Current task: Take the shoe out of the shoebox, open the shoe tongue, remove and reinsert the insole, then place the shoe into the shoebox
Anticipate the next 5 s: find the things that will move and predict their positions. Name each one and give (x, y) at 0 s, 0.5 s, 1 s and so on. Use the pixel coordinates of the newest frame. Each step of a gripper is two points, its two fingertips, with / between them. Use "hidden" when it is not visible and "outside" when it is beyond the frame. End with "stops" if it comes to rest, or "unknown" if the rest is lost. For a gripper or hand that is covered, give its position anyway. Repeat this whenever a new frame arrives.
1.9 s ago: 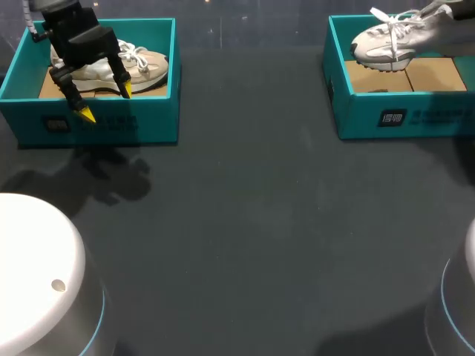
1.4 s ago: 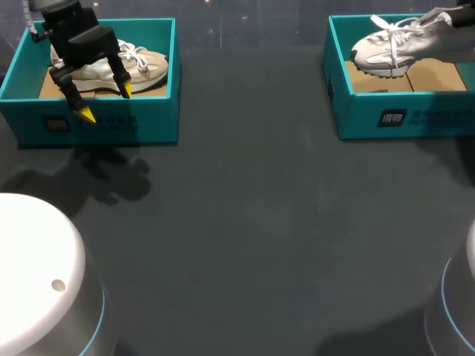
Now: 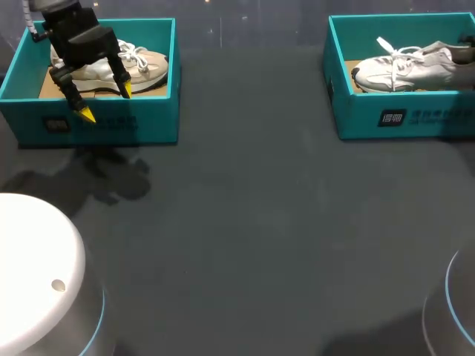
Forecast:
white and beige sneaker: (416, 70) (415, 80) (415, 92) (414, 96) stops
robot's left gripper: (125, 100)/(94, 122) (125, 100)/(94, 122) (125, 100)/(94, 122) (125, 100)/(94, 122) (125, 100)/(94, 122) (125, 100)/(94, 122) (125, 100)/(94, 122) (125, 100)/(94, 122) (125, 100)/(94, 122) (118, 96)/(83, 116) (81, 53)/(41, 64)
robot's right gripper: outside outside (474, 95)/outside (466, 102)/(472, 102) (463, 105)/(470, 105) (455, 103)/(474, 103) (448, 90)/outside (447, 64)/outside (447, 50)/outside stops

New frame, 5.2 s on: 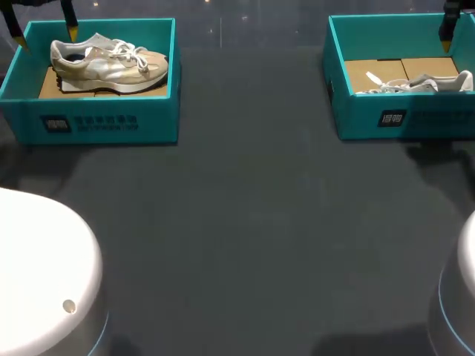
white and beige sneaker: (108, 67) (108, 67) (108, 67) (108, 67) (108, 67) (108, 67) (108, 67) (106, 64) (103, 56) (100, 48) (92, 22)
robot's left gripper: (69, 42)/(28, 50) (68, 31)/(28, 36) (58, 29)/(20, 34) (68, 36)/(31, 39) (70, 49)/(36, 51) (67, 56)/(45, 57) (64, 61)/(44, 60) (65, 64)/(46, 63) (58, 67)/(51, 67) (49, 54)/(44, 54) (35, 20)/(29, 20)

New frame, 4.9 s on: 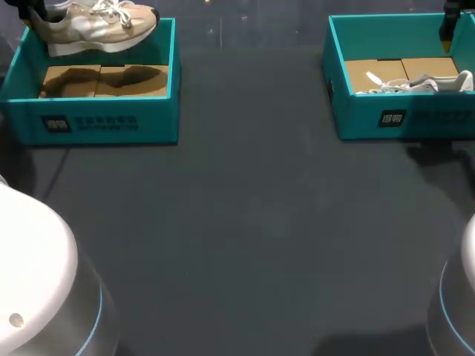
white and beige sneaker: (93, 25) (89, 10) (80, 7) (88, 14) (110, 55) (141, 102) (151, 129) (161, 154) (195, 189) (206, 192) (224, 209)
robot's left gripper: (38, 29)/(32, 28) (30, 13)/(24, 13) (13, 6)/(7, 5) (12, 8)/(5, 7) (35, 48)/(28, 46) (61, 91)/(54, 90) (68, 111)/(60, 109) (77, 130)/(70, 128) (115, 169)/(108, 167) (125, 170)/(117, 168) (144, 194)/(138, 192)

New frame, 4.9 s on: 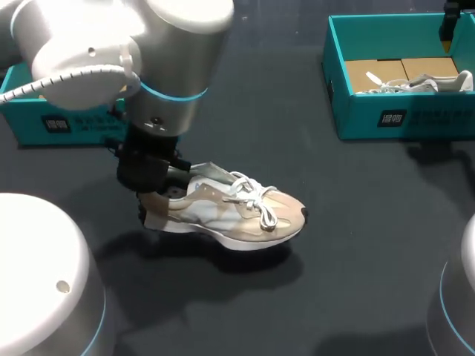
white and beige sneaker: (220, 208) (240, 215) (260, 223) (270, 227) stops
robot's left gripper: (140, 190)/(133, 188) (164, 205)/(158, 204) (187, 212)/(180, 210) (199, 211)/(193, 209) (202, 215)/(197, 213) (209, 217)/(190, 212) (225, 202)/(181, 200) (201, 178)/(154, 186) (180, 160)/(138, 178) (166, 153)/(133, 178) (156, 163)/(133, 189)

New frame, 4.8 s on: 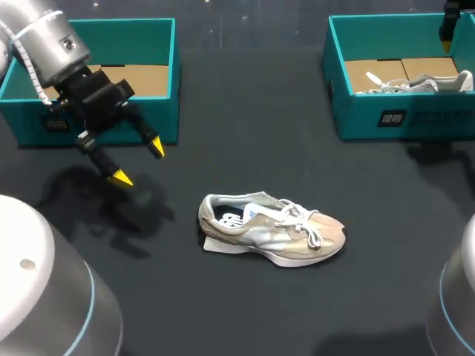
robot's left gripper: (159, 159)/(131, 185) (153, 167)/(133, 195) (150, 185)/(133, 214) (148, 192)/(131, 219) (147, 191)/(134, 222) (151, 194)/(142, 227) (168, 197)/(160, 230) (171, 197)/(163, 231) (180, 200)/(174, 234) (189, 201)/(185, 236) (197, 205)/(193, 240)

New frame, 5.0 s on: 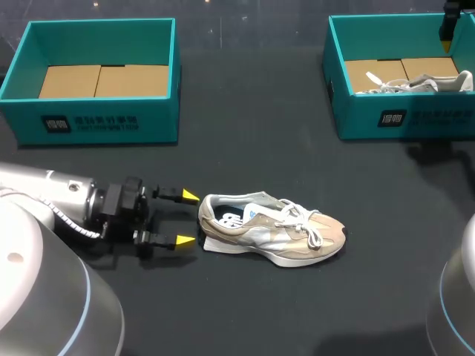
robot's left gripper: (197, 205)/(193, 240) (202, 205)/(200, 239) (209, 206)/(206, 239) (216, 207)/(213, 240) (223, 208)/(219, 241) (231, 210)/(226, 242) (233, 212)/(229, 241) (233, 213)/(230, 242) stops
robot's right gripper: (446, 52)/outside (446, 52)/outside (446, 52)/outside (446, 52)/outside (446, 52)/outside (446, 52)/outside (446, 52)/outside (446, 52)/outside (446, 52)/outside (446, 52)/outside (426, 55)/(471, 58)

